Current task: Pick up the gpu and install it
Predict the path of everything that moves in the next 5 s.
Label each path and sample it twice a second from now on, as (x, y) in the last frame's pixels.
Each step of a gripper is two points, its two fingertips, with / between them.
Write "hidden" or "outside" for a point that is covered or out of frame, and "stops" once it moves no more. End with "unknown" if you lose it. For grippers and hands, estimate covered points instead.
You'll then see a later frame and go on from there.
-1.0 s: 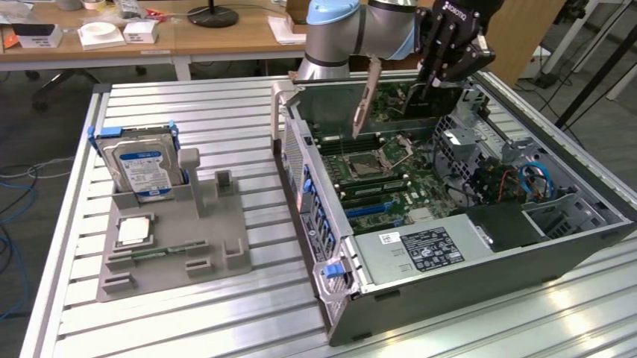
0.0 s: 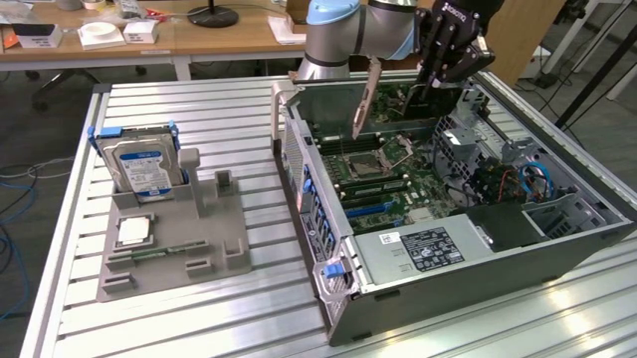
graphics card: (409, 100) (408, 103) (407, 105) (405, 108) (404, 110) (404, 111) (403, 112) (402, 114) stops
gripper: (419, 92)/(426, 99) (419, 94)/(425, 101) (418, 96)/(424, 103) (417, 98)/(423, 105) (416, 101)/(422, 107) (416, 102)/(422, 109) (415, 104)/(421, 111) (414, 106)/(420, 113) stops

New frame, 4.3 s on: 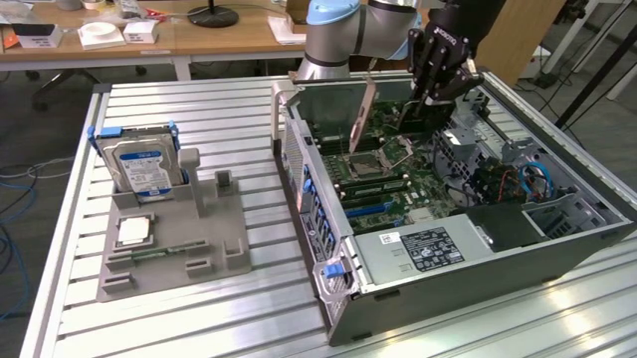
gripper: (413, 108)/(419, 115) (413, 110)/(419, 117) (412, 111)/(418, 118) (412, 112)/(418, 119) (411, 114)/(417, 120) (411, 115)/(417, 122) (411, 116)/(416, 123) (410, 117)/(416, 124) stops

